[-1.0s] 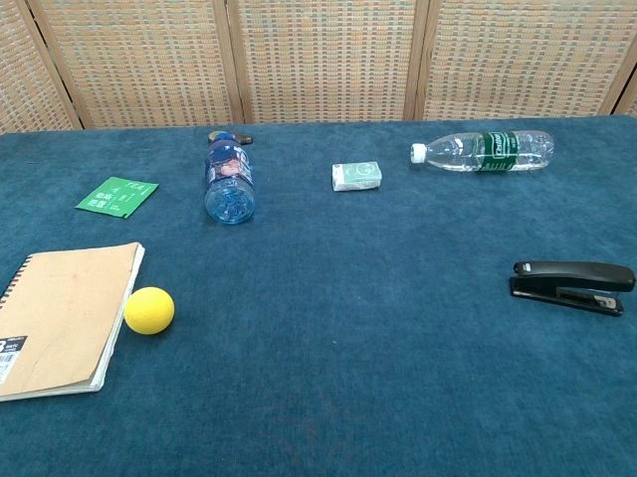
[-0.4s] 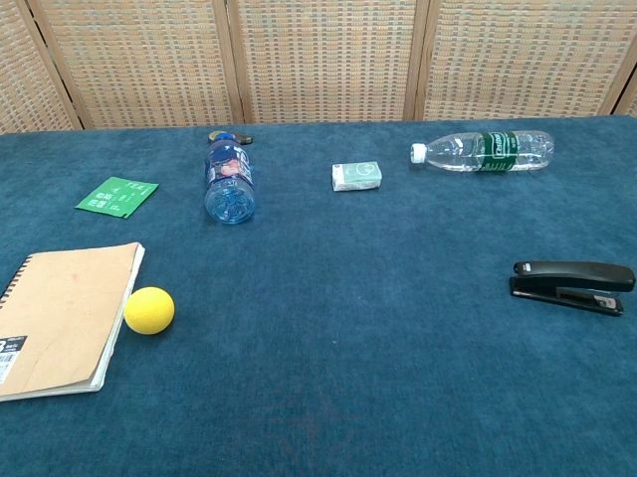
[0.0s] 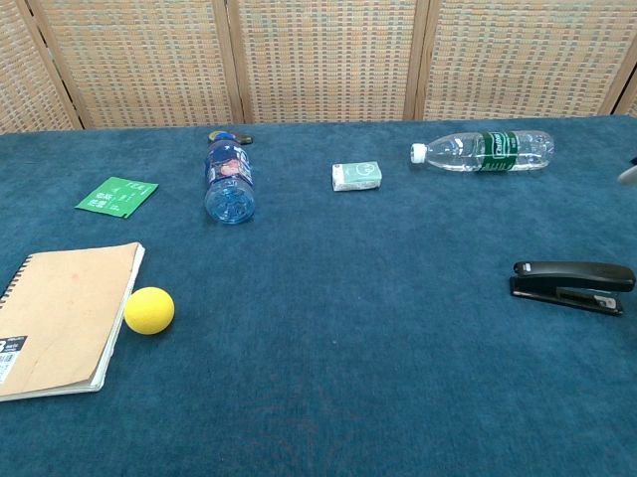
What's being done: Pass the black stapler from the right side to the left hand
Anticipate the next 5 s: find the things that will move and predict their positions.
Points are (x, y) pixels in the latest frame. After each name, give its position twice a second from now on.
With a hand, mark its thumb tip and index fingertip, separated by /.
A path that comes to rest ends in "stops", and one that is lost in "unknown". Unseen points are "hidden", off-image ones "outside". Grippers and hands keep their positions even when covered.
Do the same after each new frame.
black stapler: (571, 286) (571, 286) (559, 275) (456, 215) (354, 224) (309, 257) (306, 265) stops
right robot hand: (635, 260)/(620, 180) (600, 298)/(552, 222) (570, 288)/(560, 249) (467, 228)/(454, 191) (365, 235)/(352, 200) (327, 276)/(296, 220) (364, 254)/(313, 177) outside outside outside outside
left robot hand: outside outside outside outside outside outside outside outside (90, 242)/(140, 122) (274, 282)/(298, 180) (323, 277)/(317, 241)

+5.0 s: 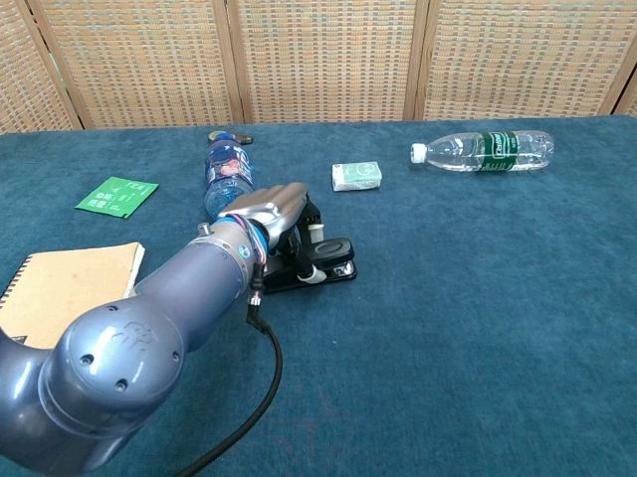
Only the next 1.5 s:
black stapler: (306, 265) (301, 244) (141, 203) (53, 250)
left robot hand: (323, 277)/(317, 241) (317, 254)/(308, 220) (158, 216)/(162, 178) (63, 264)/(75, 226)

